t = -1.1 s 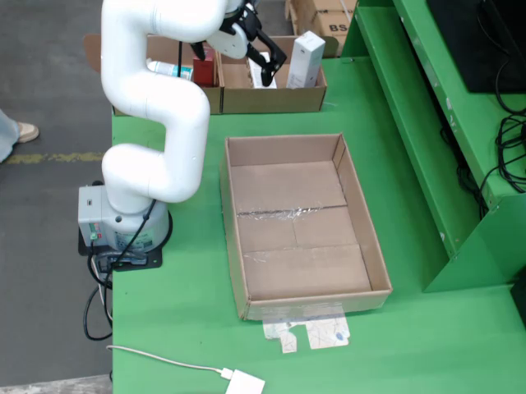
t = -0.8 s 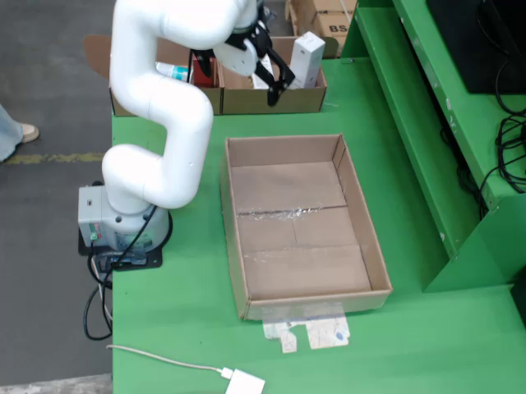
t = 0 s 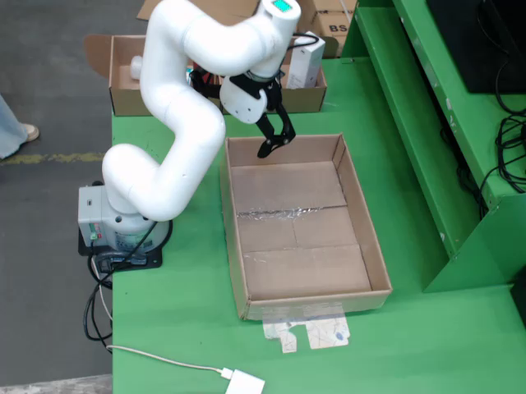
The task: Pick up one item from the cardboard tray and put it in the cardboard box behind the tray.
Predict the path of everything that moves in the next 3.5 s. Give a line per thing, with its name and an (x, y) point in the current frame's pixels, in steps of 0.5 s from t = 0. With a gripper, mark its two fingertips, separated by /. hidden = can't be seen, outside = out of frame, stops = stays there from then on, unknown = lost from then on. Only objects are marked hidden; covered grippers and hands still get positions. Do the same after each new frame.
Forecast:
black two-finger gripper: (261, 156)/(210, 112) (273, 161)/(217, 117) (293, 166)/(228, 126) (288, 195)/(235, 149) (284, 224)/(242, 172) (271, 243)/(242, 185) stops

